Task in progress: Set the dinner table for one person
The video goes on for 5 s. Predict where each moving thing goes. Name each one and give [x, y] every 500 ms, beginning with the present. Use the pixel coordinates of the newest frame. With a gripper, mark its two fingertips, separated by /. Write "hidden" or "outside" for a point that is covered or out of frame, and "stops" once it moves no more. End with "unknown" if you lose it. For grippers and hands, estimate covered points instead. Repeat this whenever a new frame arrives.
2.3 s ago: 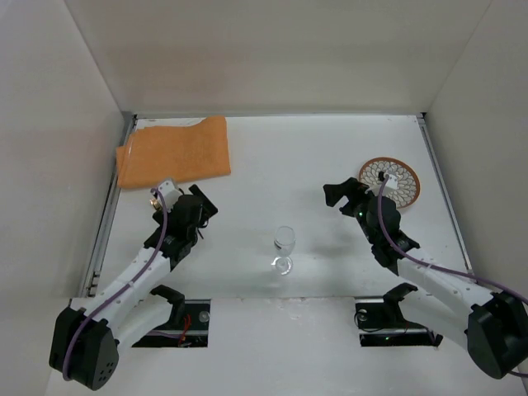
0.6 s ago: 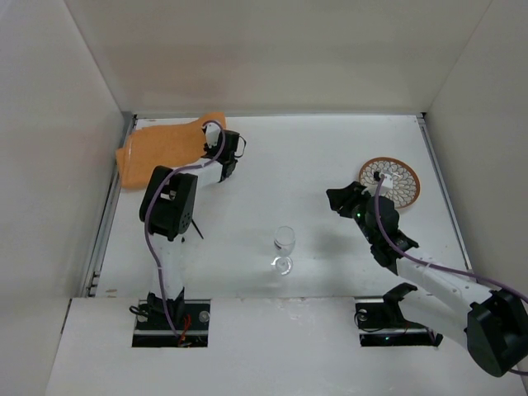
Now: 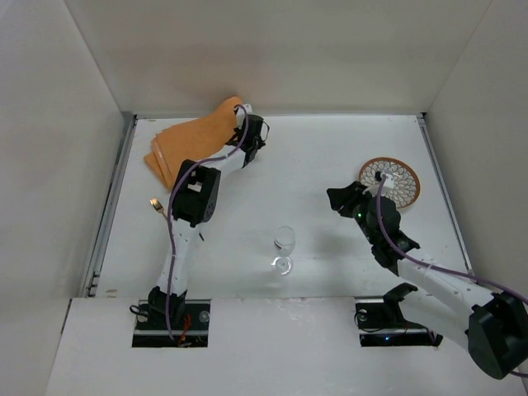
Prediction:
orange cloth placemat: [202, 144] [233, 142] [241, 143] [250, 142] [269, 144] [285, 148] [285, 148] [284, 148] [271, 151] [268, 156] [277, 160]
robot's left gripper: [254, 141]/[256, 140] [288, 143]/[294, 142] [202, 130]/[214, 122] [198, 155]/[203, 149] [246, 165]/[250, 163] [226, 160]/[239, 150] [224, 164]/[238, 153] [235, 153]/[239, 150] [222, 151]/[224, 149] [278, 131]/[281, 130] [298, 142]/[310, 141]
robot's right gripper: [328, 189]/[336, 191] [327, 190]/[335, 192] [327, 190]/[335, 192] [322, 193]/[330, 195] [320, 193]/[330, 195] [320, 193]/[330, 195] [318, 193]/[330, 196] [315, 193]/[329, 196] [306, 196]/[324, 200] [307, 182]/[324, 189] [323, 183]/[341, 192]

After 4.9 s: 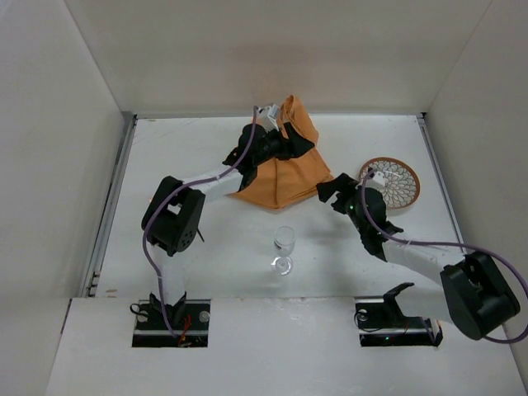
orange cloth placemat: [278, 160] [271, 159] [271, 159] [271, 159] [265, 159] [262, 160] [266, 162] [279, 160] stops
robot's left gripper: [300, 145]/[313, 144] [241, 136]/[253, 129] [226, 157]/[243, 151] [236, 152]/[239, 151] [222, 158]/[224, 157] [222, 158]/[224, 156] [222, 158]/[224, 156] [213, 156]/[214, 155] [199, 152]/[208, 143] [226, 161]/[234, 155] [225, 192]/[235, 188]
robot's right gripper: [319, 184]/[336, 193] [324, 175]/[343, 183] [314, 167]/[334, 175] [321, 168]/[323, 168] [325, 162]/[335, 169] [304, 159]/[310, 163] [322, 167]/[322, 167] [344, 182]/[344, 182] [339, 180]/[348, 188] [378, 169]/[390, 183] [399, 198]/[409, 216]

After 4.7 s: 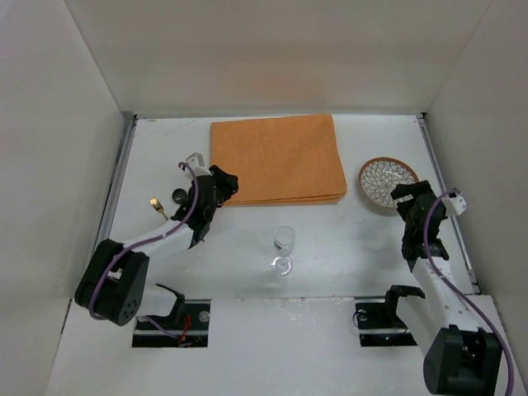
patterned plate with brown rim: [389, 182] [389, 182] [389, 182] [389, 164] [319, 156] [276, 150] stops
robot's left gripper: [226, 181]/[235, 176] [225, 194]/[236, 190] [226, 195]/[238, 190] [225, 194]/[237, 190] [219, 195]/[231, 189] [217, 195]/[229, 189] [212, 201]/[224, 195] [217, 202]/[226, 198] [218, 202]/[225, 197] [218, 194]/[225, 190] [218, 196]/[227, 189]
robot's right gripper: [399, 185]/[410, 204] [401, 205]/[407, 218] [406, 202]/[407, 203] [405, 185]/[405, 185] [316, 152]/[316, 152] [300, 155]/[300, 155] [298, 147]/[310, 158] [345, 164]/[350, 168] [342, 176]/[349, 181] [342, 189]/[344, 191] [344, 189]/[352, 195]

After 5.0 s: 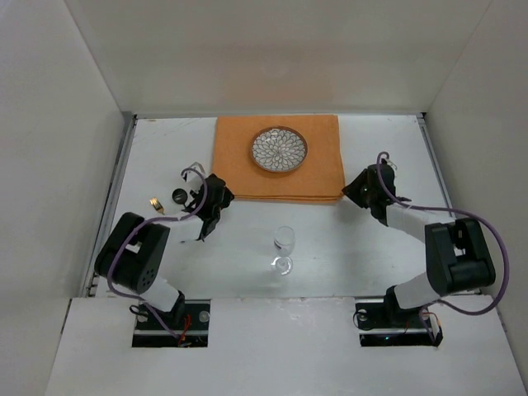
clear stemmed glass: [284, 249] [284, 249] [284, 249] [284, 249] [280, 248] [309, 175] [326, 119] [324, 117] [323, 116] [321, 112] [320, 111]
robot's left gripper: [218, 196]/[227, 189] [228, 196]/[232, 194] [238, 200]/[246, 198] [234, 200]/[243, 198] stops
robot's right gripper: [344, 190]/[349, 194] [335, 177]/[335, 177] [288, 210]/[300, 203] [287, 226]/[297, 219] [287, 229]/[287, 228] [317, 175]/[317, 175] [343, 106]/[343, 106] [339, 101]/[339, 101] [332, 102]/[338, 102] [328, 97]/[341, 98] [327, 93]/[342, 94]

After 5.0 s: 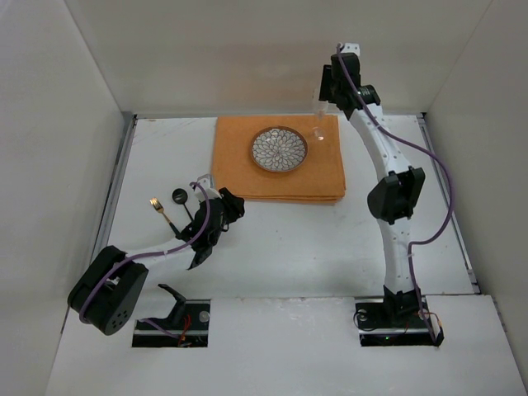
black spoon: [188, 213] [188, 213] [188, 213] [188, 213] [188, 213] [189, 213] [191, 212] [196, 209] [244, 184] [300, 164] [320, 161]
robot's left gripper: [232, 202]/[242, 198] [232, 202]/[242, 198] [214, 202]/[228, 197] [185, 213]/[195, 206] [189, 220]/[199, 214] [187, 218]/[193, 214] [192, 213]/[194, 211] [194, 209]/[197, 207] [239, 188]/[242, 187] [301, 166]/[304, 165] [322, 160]/[325, 160]
robot's right gripper: [327, 93]/[342, 94] [335, 76]/[351, 78] [326, 153]/[327, 153] [306, 193]/[315, 192] [302, 194]/[311, 193] [301, 194]/[310, 193] [304, 193]/[314, 192] [307, 190]/[320, 190] [329, 183]/[338, 185] [355, 178]/[364, 184] [355, 180]/[364, 185]

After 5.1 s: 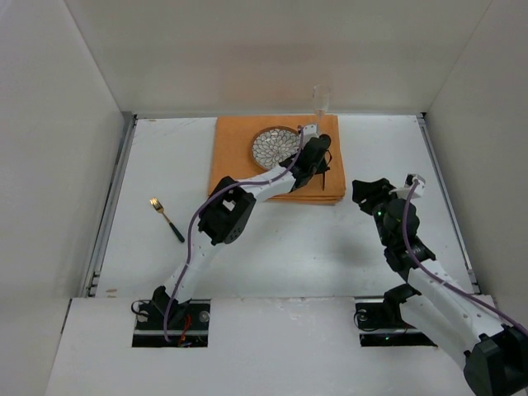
gold fork with dark handle: [167, 219] [167, 219] [167, 219] [167, 219] [167, 219] [169, 219] [187, 202] [221, 165] [236, 157] stops
robot's left gripper: [322, 162]/[325, 162] [317, 167]/[325, 165] [242, 168]/[257, 162] [167, 227]/[178, 217] [170, 235]/[178, 228] [174, 230]/[178, 228] [191, 213]/[195, 211] [231, 162]/[235, 161] [235, 169]/[239, 168] [217, 176]/[245, 173] [204, 211]/[232, 202]
robot's right gripper: [355, 180]/[364, 186] [355, 181]/[364, 186] [349, 187]/[351, 188] [343, 189]/[347, 191] [339, 190]/[343, 192] [343, 186]/[348, 189] [338, 188]/[348, 192] [335, 189]/[346, 193] [334, 188]/[346, 192] [337, 190]/[341, 192] [331, 192]/[336, 194]

